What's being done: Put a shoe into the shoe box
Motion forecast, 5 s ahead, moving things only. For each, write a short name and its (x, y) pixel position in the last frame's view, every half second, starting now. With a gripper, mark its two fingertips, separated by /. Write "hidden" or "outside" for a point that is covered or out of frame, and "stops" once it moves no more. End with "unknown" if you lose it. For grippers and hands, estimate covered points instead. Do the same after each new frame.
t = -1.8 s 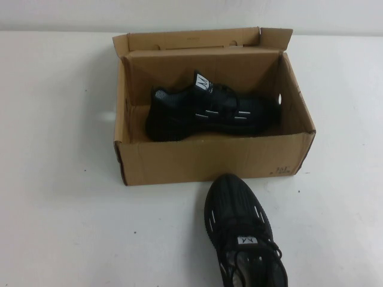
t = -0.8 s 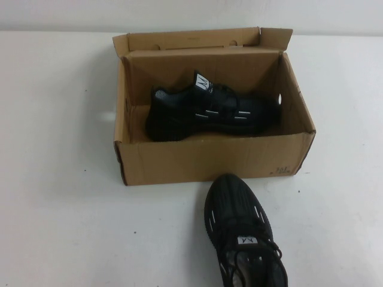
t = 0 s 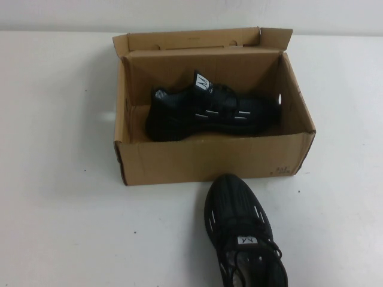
black sneaker with white stripes: (247, 238) (247, 238) (247, 238) (247, 238) (247, 238) (247, 238) (246, 237) (237, 232) (233, 223) (248, 200) (272, 193)
robot's left gripper: outside outside outside outside outside outside outside outside outside (40, 142)/(40, 142) (111, 123)/(111, 123)
robot's right gripper: outside outside outside outside (369, 155)/(369, 155) (281, 241)/(284, 236) (251, 252)/(267, 232) (252, 237)/(256, 230) (239, 199)/(239, 198) (244, 157)/(244, 156) (272, 138)/(271, 137)

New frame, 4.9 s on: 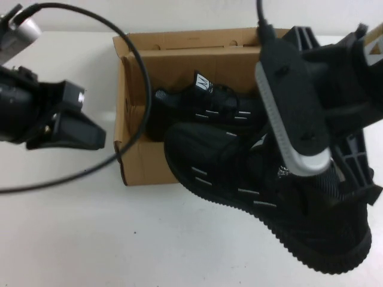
black sneaker with white stripes: (272, 191) (271, 197) (275, 198) (279, 198) (279, 199) (280, 200) (282, 197) (284, 187) (284, 166) (282, 141) (281, 117)
robot's left gripper: (104, 139)/(105, 139) (106, 102)/(107, 101) (143, 139)/(173, 117) (165, 151)/(191, 138) (173, 145)/(178, 143) (176, 143)/(181, 141) (179, 141)/(184, 138) (183, 131)/(188, 128) (186, 120)/(191, 117) (188, 98)/(193, 95) (183, 68)/(188, 65)
robot's right gripper: (266, 143)/(265, 141) (269, 142)/(269, 141) (263, 145)/(263, 144) (263, 146)/(263, 144) (260, 143)/(260, 141) (254, 154)/(249, 127) (251, 151)/(251, 91) (286, 160)/(283, 99) (327, 130)/(336, 70) (295, 68)/(340, 38) (281, 51)/(330, 68)

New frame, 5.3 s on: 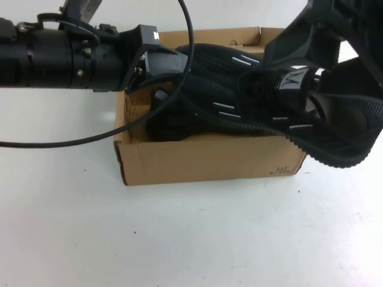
black sneaker with white stripes: (280, 103) (284, 97) (285, 90) (282, 85) (276, 85) (281, 77) (266, 78) (223, 92) (220, 119) (217, 134) (216, 137)
robot's left gripper: (184, 65)/(188, 62) (187, 57)/(192, 54) (189, 52)/(194, 49) (188, 51)/(192, 48) (180, 52)/(200, 37) (166, 36)/(194, 15) outside outside (64, 1)/(64, 1) stops
robot's right gripper: (271, 58)/(318, 84) (266, 66)/(312, 89) (252, 62)/(294, 85) (251, 73)/(263, 78) (254, 71)/(255, 71) (257, 67)/(258, 67) (238, 43)/(239, 43) (208, 71)/(209, 71) (206, 104)/(206, 104) (203, 132)/(204, 132) (199, 131)/(216, 134)

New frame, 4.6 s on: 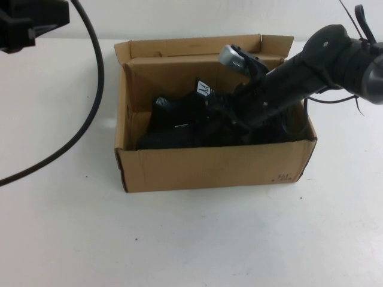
robot's left gripper: (64, 1)/(64, 1) (65, 3)/(66, 3) outside outside (48, 42)/(48, 42) outside outside outside outside outside outside
robot's right gripper: (203, 131)/(204, 131) (206, 130)/(223, 132) (227, 100)/(246, 97) (253, 65)/(255, 65) outside outside outside outside outside outside outside

